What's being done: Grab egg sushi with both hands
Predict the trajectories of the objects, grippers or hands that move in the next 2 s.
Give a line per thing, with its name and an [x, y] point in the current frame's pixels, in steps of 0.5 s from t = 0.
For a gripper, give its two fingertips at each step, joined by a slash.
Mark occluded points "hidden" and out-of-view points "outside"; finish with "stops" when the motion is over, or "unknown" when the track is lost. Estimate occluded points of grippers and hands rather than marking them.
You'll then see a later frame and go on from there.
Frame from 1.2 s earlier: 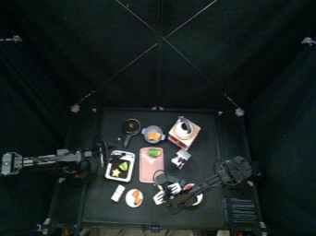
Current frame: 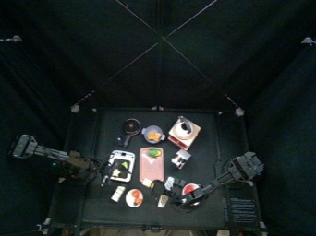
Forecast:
robot's left gripper: [131, 174]/[125, 186] [141, 176]/[135, 188] [145, 177]/[140, 189] [149, 179]/[144, 190] [149, 179]/[145, 190]

